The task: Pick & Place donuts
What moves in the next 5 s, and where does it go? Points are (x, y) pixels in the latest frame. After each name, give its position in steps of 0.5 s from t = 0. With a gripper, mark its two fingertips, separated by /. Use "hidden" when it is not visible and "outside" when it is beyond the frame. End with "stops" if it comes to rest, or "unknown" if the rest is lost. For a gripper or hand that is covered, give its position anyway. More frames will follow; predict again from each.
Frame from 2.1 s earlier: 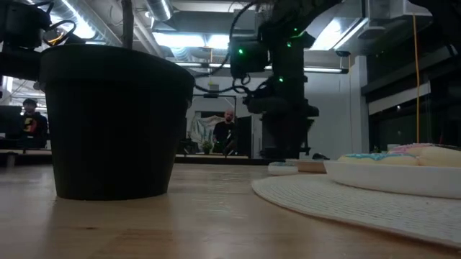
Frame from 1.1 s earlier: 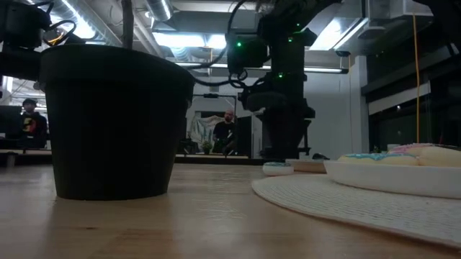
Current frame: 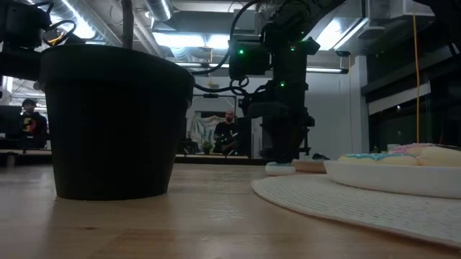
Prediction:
small donut with blue icing: (280, 169) (279, 168) (272, 155) (258, 124) (251, 110) (264, 115) (284, 122) (304, 136) (315, 150) (324, 161) hidden
black robot gripper: (279, 167)/(285, 166) (279, 166)/(283, 165) (273, 153)/(277, 152) (259, 121)/(263, 121) (253, 106)/(257, 107) (265, 111)/(269, 112) (285, 118)/(289, 119) (305, 133)/(309, 133) (317, 147)/(320, 147) (326, 159)/(330, 159) (327, 163)/(331, 163)

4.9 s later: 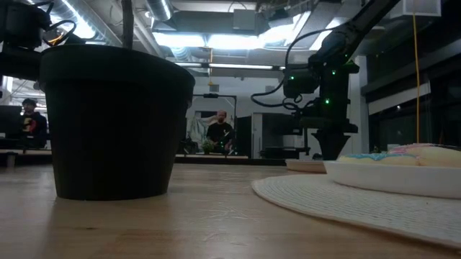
black robot gripper: (328, 163)/(331, 163) (322, 163)/(331, 164) (319, 160)/(329, 160) (316, 157)/(326, 156) (297, 142)/(308, 141) (249, 101)/(261, 106) (231, 57)/(244, 63) (241, 55)/(254, 62) (263, 79)/(277, 84) (296, 91)/(311, 99) (326, 95)/(342, 102)

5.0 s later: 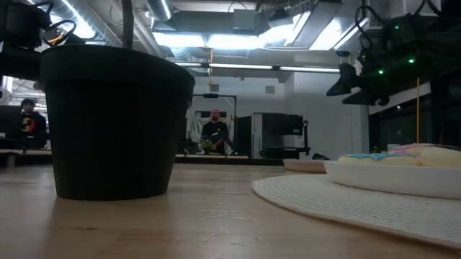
black robot gripper: (326, 95)/(342, 102) (336, 101)/(351, 111) (339, 109)/(354, 118) (343, 111)/(358, 121) (347, 106)/(362, 117) (348, 94)/(358, 105) (350, 86)/(358, 97) stops

